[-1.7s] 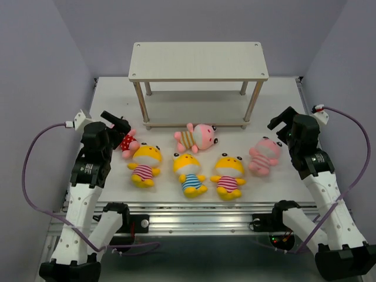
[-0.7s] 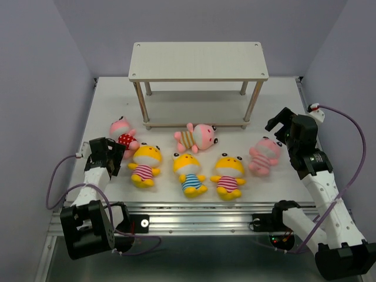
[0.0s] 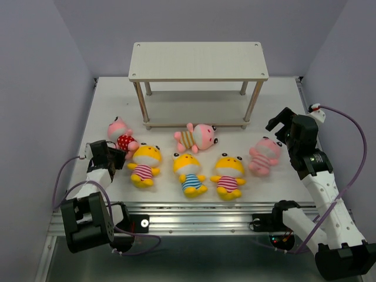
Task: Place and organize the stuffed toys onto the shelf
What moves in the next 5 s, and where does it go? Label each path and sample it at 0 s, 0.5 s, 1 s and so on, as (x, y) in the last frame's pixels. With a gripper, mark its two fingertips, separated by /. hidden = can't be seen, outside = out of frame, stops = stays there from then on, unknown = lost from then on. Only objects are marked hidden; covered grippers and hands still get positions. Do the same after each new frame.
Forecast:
pink plush with red polka-dot shirt: (122, 137) (121, 137) (128, 134) (150, 134) (170, 126) (171, 112) (171, 107) (172, 105) (173, 104) stops
robot's left gripper: (124, 158)/(126, 152) (122, 153)/(122, 153) (117, 143)/(117, 143) (137, 138)/(137, 138) (158, 132)/(158, 132) (163, 117)/(163, 117) (164, 115)/(164, 115) (165, 114)/(165, 114) (163, 111)/(163, 111) (162, 114)/(165, 113) (158, 116)/(167, 111)

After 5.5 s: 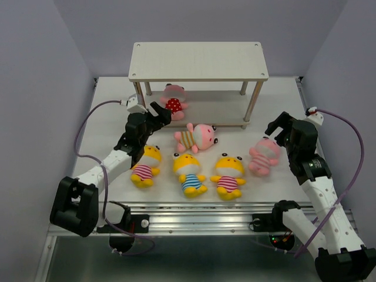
pink plush with orange stripes: (197, 137) (197, 137) (197, 137) (198, 138) (201, 139) (204, 134) (206, 120) (208, 110) (209, 108) (208, 107) (206, 107)
robot's left gripper: (155, 116)/(170, 110) (169, 136)/(184, 139) (172, 138)/(186, 140) (177, 138)/(183, 138) (182, 137)/(182, 137) (193, 137)/(193, 137) (192, 123)/(192, 123) (200, 115)/(200, 115) (202, 118)/(202, 118) stops

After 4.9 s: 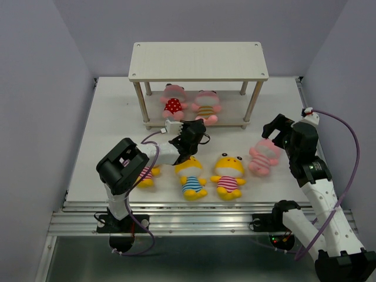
pink plush with pink stripes: (264, 156) (264, 156) (264, 156) (264, 156) (264, 156) (264, 156) (264, 156) (264, 156) (264, 156) (262, 152) (250, 136)
robot's left gripper: (201, 120)/(201, 120) (198, 122)/(200, 118) (197, 124)/(201, 116) (198, 122)/(203, 111) (194, 121)/(203, 107) (164, 138)/(173, 124) (153, 150)/(163, 136) (154, 150)/(164, 137) (154, 151)/(165, 137) (154, 151)/(165, 138) (151, 150)/(161, 136)
robot's right gripper: (266, 125)/(285, 134) (265, 125)/(284, 134) (264, 125)/(283, 134) (263, 126)/(282, 134) (264, 128)/(282, 137) (262, 152)/(279, 166) (257, 162)/(272, 176) (258, 168)/(269, 179) (261, 169)/(267, 176) (264, 165)/(264, 165) (255, 148)/(255, 148)

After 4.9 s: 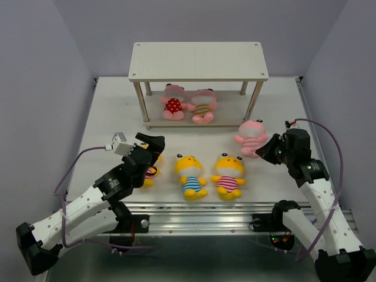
pink plush with pink stripes: (251, 138) (240, 125) (235, 109) (235, 98) (233, 98) (233, 101) (232, 102) stops
robot's right gripper: (256, 151)/(256, 151) (247, 139)/(247, 139) (242, 123)/(242, 123) (241, 111)/(241, 111) (239, 111)/(240, 111) (239, 113)/(239, 113) (237, 115)/(237, 115) (236, 114)/(237, 114) (235, 116)/(238, 117) (233, 114)/(241, 117) (234, 110)/(248, 115)

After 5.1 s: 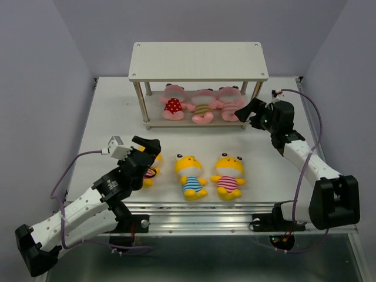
yellow plush with red stripes: (229, 177) (229, 177) (229, 177) (229, 177) (229, 177) (225, 163) (215, 122) (242, 50) (240, 47) stops
robot's left gripper: (146, 154)/(157, 140) (152, 157)/(164, 145) (155, 162)/(168, 151) (154, 164)/(167, 152) (154, 165)/(167, 153) (154, 164)/(166, 152) (152, 164)/(164, 152) stops
robot's right gripper: (235, 113)/(249, 117) (239, 139)/(255, 145) (230, 172)/(249, 176) (219, 186)/(241, 187) (216, 183)/(238, 186) (227, 183)/(230, 184) (216, 135)/(219, 135) (237, 63)/(241, 62) (235, 58)/(248, 57) (227, 59)/(249, 58) (224, 57)/(248, 55)

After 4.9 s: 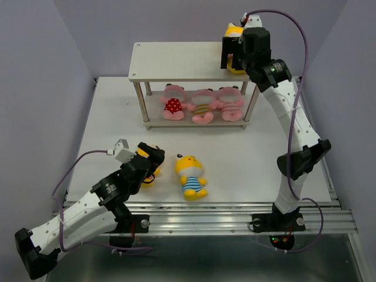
yellow plush with red stripes: (238, 48) (235, 49) (229, 49) stops
yellow plush with blue stripes: (190, 177) (190, 177) (190, 177) (190, 177) (190, 177) (190, 177) (190, 177) (190, 177) (190, 177) (194, 173) (187, 133)
robot's left gripper: (150, 163)/(163, 151) (151, 163)/(163, 151) (152, 163)/(164, 151) (151, 163)/(163, 150) (149, 163)/(162, 151) (162, 174)/(175, 165) (177, 197)/(193, 192) (181, 193)/(199, 190) (186, 194)/(195, 192) (192, 189)/(192, 189) (186, 154)/(186, 154)
robot's right gripper: (224, 58)/(247, 56) (227, 51)/(251, 49) (229, 51)/(253, 50) (234, 52)/(259, 52) (233, 64)/(257, 63) (213, 131)/(230, 127) (222, 148)/(241, 149) (227, 149)/(247, 151) (229, 151)/(249, 152) (232, 151)/(252, 153) (238, 150)/(259, 154)

